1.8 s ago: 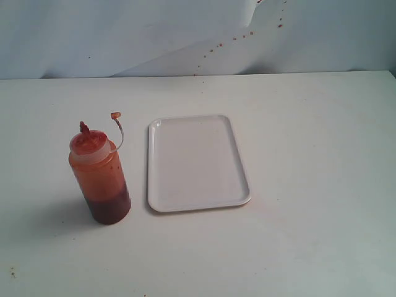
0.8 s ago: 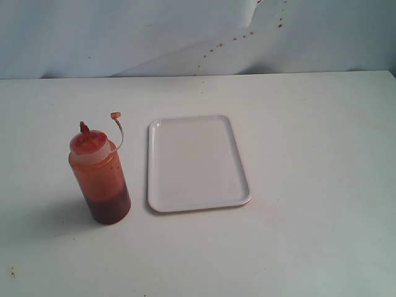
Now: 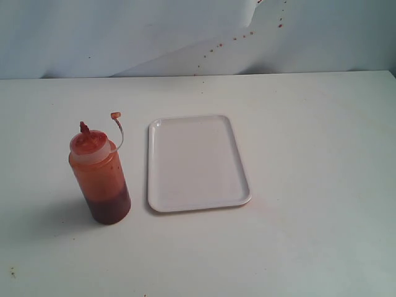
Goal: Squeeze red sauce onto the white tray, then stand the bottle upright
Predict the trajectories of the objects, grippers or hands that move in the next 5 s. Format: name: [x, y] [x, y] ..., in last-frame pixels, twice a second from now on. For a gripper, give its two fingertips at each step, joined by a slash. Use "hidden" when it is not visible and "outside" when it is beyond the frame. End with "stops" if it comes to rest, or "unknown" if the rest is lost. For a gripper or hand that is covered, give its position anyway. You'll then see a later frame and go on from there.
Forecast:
robot's left gripper: outside outside outside [21, 170]/[21, 170] [69, 225]/[69, 225] [87, 229]/[87, 229] [87, 230]/[88, 232] [68, 205]/[107, 233] [68, 205]/[107, 233] [82, 191]/[117, 224] [92, 187]/[123, 222]

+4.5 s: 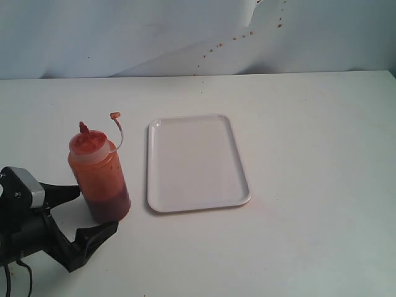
red sauce squeeze bottle: [99, 178] [99, 178] [99, 177] [99, 176] [100, 175] [100, 174] [101, 173] [101, 173] [97, 169] [89, 160] [80, 151]
robot's left gripper: [82, 191]/[117, 224] [92, 187]/[123, 222] [100, 178]/[129, 211] [107, 173]/[134, 203] [107, 173]/[134, 203] [114, 182]/[131, 204] [114, 182]/[131, 204] [114, 182]/[131, 204] [113, 180]/[129, 204] [113, 181]/[129, 204] [98, 166]/[120, 186]

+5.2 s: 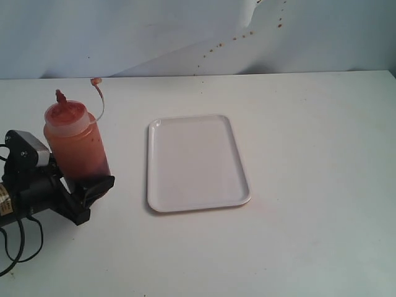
red sauce squeeze bottle: [76, 148] [78, 150] [70, 143] [59, 134] [49, 124] [52, 125] [64, 128] [85, 117] [107, 103] [129, 89] [129, 93]
robot's left gripper: [90, 160]/[114, 178] [91, 160]/[114, 179] [91, 160]/[114, 179] [46, 134]/[80, 144] [57, 134]/[89, 148] [60, 134]/[91, 149] [72, 133]/[100, 153] [87, 114]/[114, 143] [90, 81]/[114, 110] [109, 86]/[125, 117] [109, 93]/[121, 125]

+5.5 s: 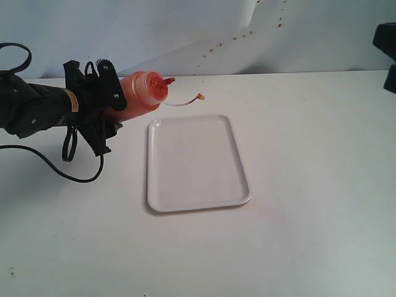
red sauce squeeze bottle: [129, 97] [134, 91] [140, 86] [121, 53] [134, 45] [147, 52] [151, 56] [153, 59] stops
robot's left gripper: [109, 94]/[121, 125] [111, 90]/[124, 122] [119, 83]/[122, 118] [95, 8]/[91, 43] outside/[116, 14] outside/[135, 17] [156, 3]/[143, 22] [158, 8]/[144, 26] stops
robot's right gripper: [381, 30]/[381, 30] [292, 34]/[292, 34] [251, 58]/[251, 58] [248, 46]/[248, 46] [214, 48]/[238, 43] [170, 75]/[201, 54] [158, 68]/[188, 49] [153, 84]/[183, 68] [137, 79]/[167, 63] [133, 84]/[162, 67] [137, 83]/[158, 70]

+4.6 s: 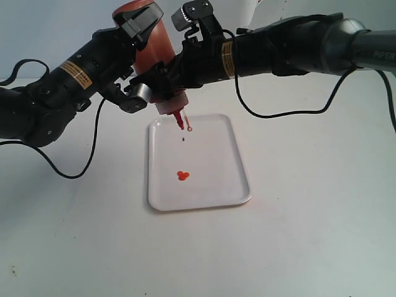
robot's right gripper: [133, 85]/[162, 67] [137, 83]/[158, 70] [137, 82]/[158, 70] [137, 83]/[158, 70] [132, 77]/[164, 55] [133, 74]/[166, 53] [138, 78]/[166, 61] [142, 76]/[163, 62] stops

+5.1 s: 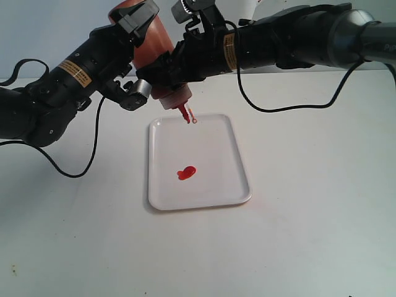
red sauce squeeze bottle: [154, 54] [153, 53] [152, 53] [147, 49] [130, 60] [112, 87] [111, 101] [113, 101] [110, 97] [100, 99] [89, 102]
robot's left gripper: [154, 4]/[140, 24] [151, 2]/[139, 23] [151, 2]/[139, 23] outside/[126, 23] [107, 19]/[118, 52] [91, 72]/[117, 102] [100, 90]/[128, 119] [100, 92]/[129, 118] [99, 93]/[131, 117] [84, 105]/[119, 122] [83, 115]/[118, 127]
robot's right gripper: [141, 75]/[163, 62] [136, 77]/[166, 56] [176, 51]/[195, 37] [246, 29]/[248, 28] [260, 74]/[260, 74] [315, 64]/[315, 64] [329, 88]/[329, 88] [341, 69]/[341, 69] [312, 84]/[312, 84] [304, 84]/[304, 84] [277, 81]/[277, 81]

